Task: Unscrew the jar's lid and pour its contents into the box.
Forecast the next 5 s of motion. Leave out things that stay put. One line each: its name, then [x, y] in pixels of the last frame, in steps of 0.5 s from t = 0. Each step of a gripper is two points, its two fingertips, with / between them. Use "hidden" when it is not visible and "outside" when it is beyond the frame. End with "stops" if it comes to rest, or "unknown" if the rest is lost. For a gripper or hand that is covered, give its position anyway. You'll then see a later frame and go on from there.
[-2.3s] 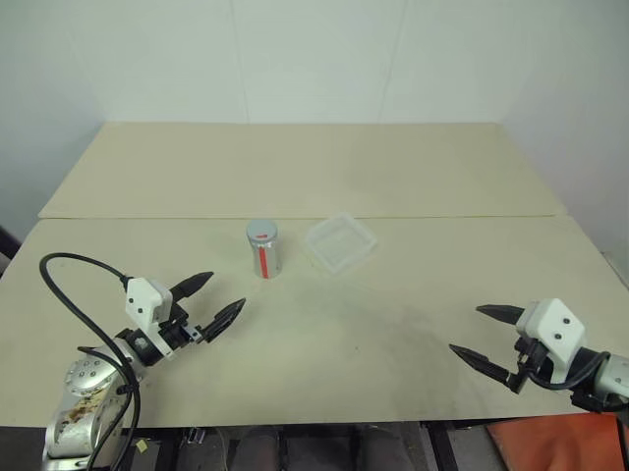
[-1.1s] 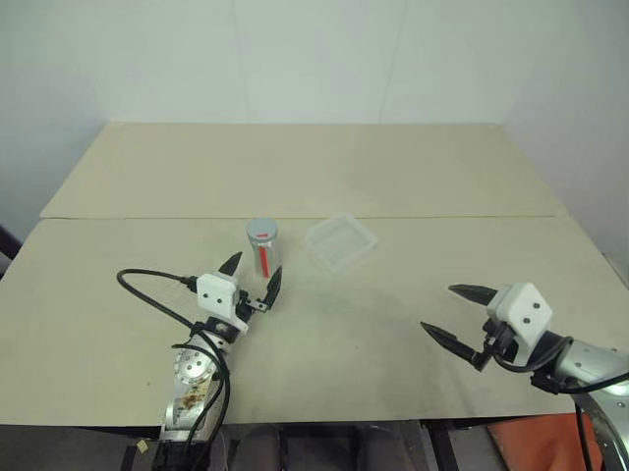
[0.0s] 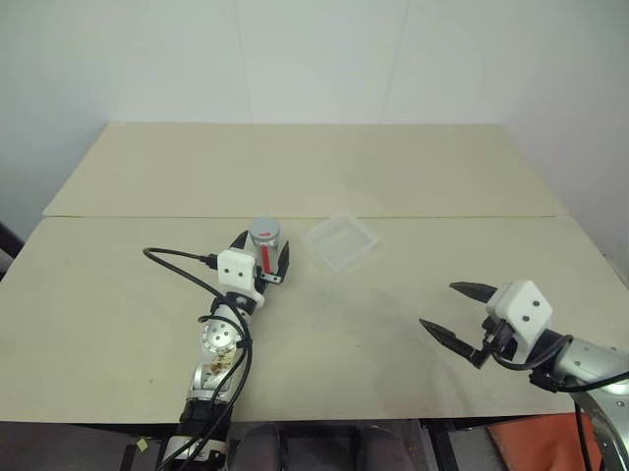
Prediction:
silver jar with red stripe: [264, 251] [264, 251] [264, 251] [267, 250] [272, 240] [292, 248] [305, 254] [307, 251] [312, 253] [313, 254] [320, 264]
grey lid with red mark: [263, 231] [263, 231] [263, 231] [265, 230] [270, 218] [291, 226] [304, 232] [307, 231] [312, 233] [313, 233] [321, 242]
left gripper: [248, 230]/[288, 239] [248, 225]/[288, 235] [249, 228]/[288, 236] [255, 235]/[283, 240] [259, 227]/[289, 231] [280, 233]/[308, 241] [292, 238]/[319, 249] [296, 236]/[322, 246] [300, 238]/[326, 250] [301, 239]/[327, 252] [307, 248]/[331, 264]
right gripper: [419, 319]/[449, 285] [419, 320]/[449, 287] [421, 321]/[451, 287] [421, 326]/[451, 292] [389, 282]/[423, 248] [340, 256]/[374, 224] [309, 248]/[342, 219] [299, 250]/[332, 222] [293, 241]/[327, 214] [294, 237]/[322, 216] [302, 249]/[324, 225]

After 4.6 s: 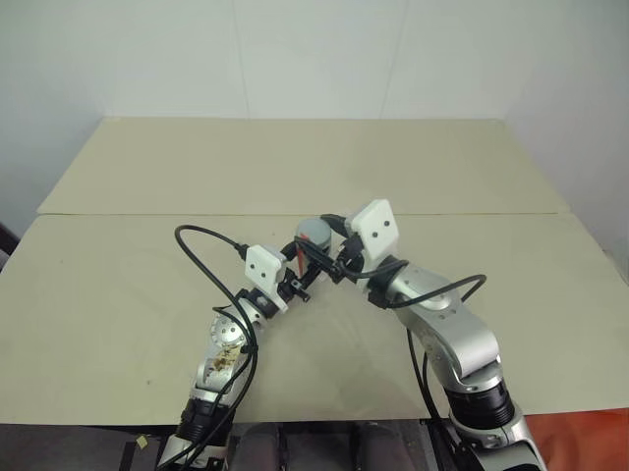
silver jar with red stripe: [313, 254] [321, 266] [329, 271] [329, 273] [328, 268] [326, 265] [326, 264] [325, 263] [325, 263] [330, 266] [333, 265]
grey lid with red mark: [313, 234] [322, 244] [330, 250] [330, 253] [329, 248] [326, 244] [326, 243] [325, 242] [325, 242] [331, 245] [333, 243]
left gripper: [302, 239]/[327, 252] [309, 250]/[332, 267] [317, 254]/[343, 272] [318, 256]/[345, 273] [316, 252]/[342, 270] [313, 249]/[338, 267] [311, 249]/[339, 263] [311, 248]/[339, 261] [311, 247]/[339, 260] [317, 250]/[343, 267] [320, 248]/[346, 267]
right gripper: [294, 236]/[320, 217] [304, 252]/[325, 227] [320, 264]/[325, 232] [327, 269]/[319, 235] [326, 263]/[334, 225] [323, 257]/[350, 218] [308, 253]/[342, 222] [303, 249]/[341, 223] [304, 247]/[335, 226] [314, 255]/[334, 229] [324, 258]/[328, 226]

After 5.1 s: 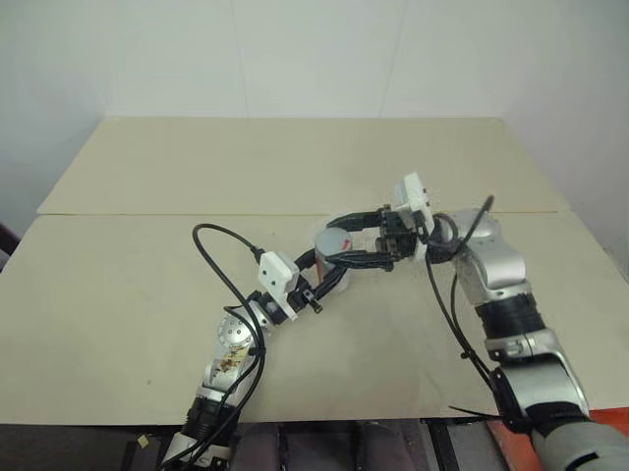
right gripper: [325, 258]/[326, 225] [320, 257]/[316, 225] [325, 253]/[325, 205] [320, 255]/[329, 209] [317, 256]/[331, 213] [334, 259]/[352, 216] [349, 261]/[367, 218] [313, 257]/[332, 216] [326, 256]/[348, 219] [336, 257]/[357, 217] [319, 256]/[341, 215]

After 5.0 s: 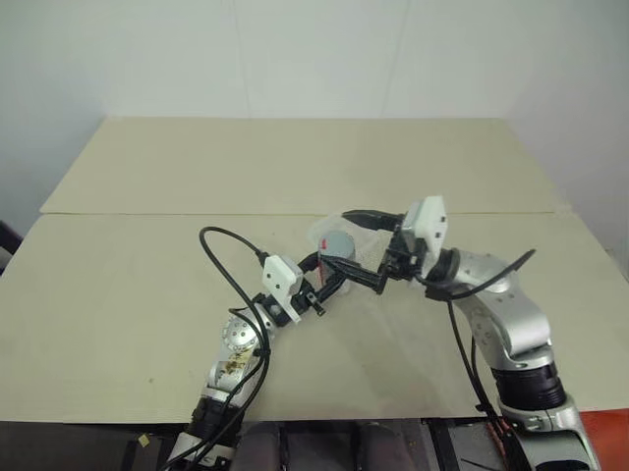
silver jar with red stripe: [336, 267] [335, 266] [336, 266] [337, 267] [337, 267] [337, 268] [338, 269] [338, 270] [338, 272] [304, 246] [301, 246]
grey lid with red mark: [337, 246] [335, 245] [336, 245] [338, 247] [338, 246] [339, 244] [340, 241] [341, 237] [358, 216] [417, 285] [421, 288]
left gripper: [323, 251]/[351, 267] [321, 250]/[349, 266] [322, 250]/[350, 266] [324, 251]/[351, 268] [324, 250]/[351, 267] [325, 250]/[351, 267] [325, 251]/[353, 268] [326, 253]/[354, 269] [327, 256]/[355, 271] [293, 234]/[320, 244] [290, 233]/[317, 244]
right gripper: [319, 256]/[341, 215] [320, 257]/[341, 218] [333, 262]/[354, 223] [328, 264]/[346, 220] [324, 267]/[340, 225] [324, 264]/[340, 225] [325, 257]/[340, 223] [326, 251]/[341, 221] [342, 228]/[361, 200] [400, 287]/[425, 276] [404, 296]/[435, 282]

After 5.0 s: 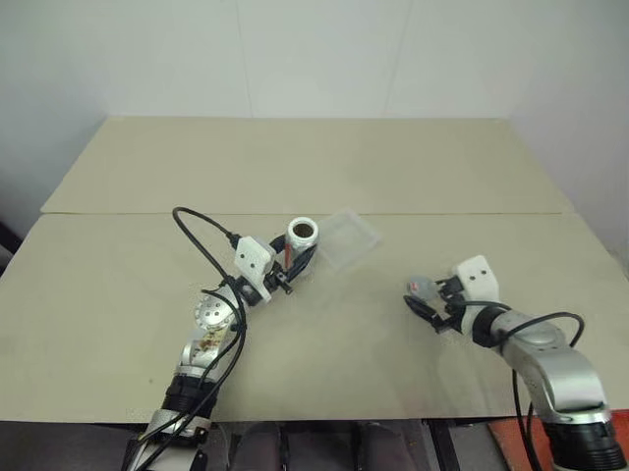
silver jar with red stripe: [301, 246] [294, 205] [314, 183] [340, 177] [341, 184] [328, 183] [320, 189] [341, 192] [323, 182] [268, 184] [281, 227]
left gripper: [290, 233]/[317, 244] [287, 192]/[309, 210] [313, 172]/[328, 190] [348, 172]/[359, 176] [349, 182]/[360, 186] [319, 174]/[342, 186] [323, 180]/[332, 198] [349, 189]/[357, 197] [332, 166]/[334, 191] [255, 177]/[281, 176] [267, 217]/[294, 219]
right gripper: [404, 296]/[435, 282] [407, 256]/[432, 241] [393, 257]/[401, 252] [384, 262]/[392, 256] [386, 257]/[395, 253] [386, 258]/[395, 254] [386, 256]/[395, 252] [385, 257]/[394, 254] [391, 260]/[400, 257] [387, 261]/[396, 258] [381, 263]/[390, 259]

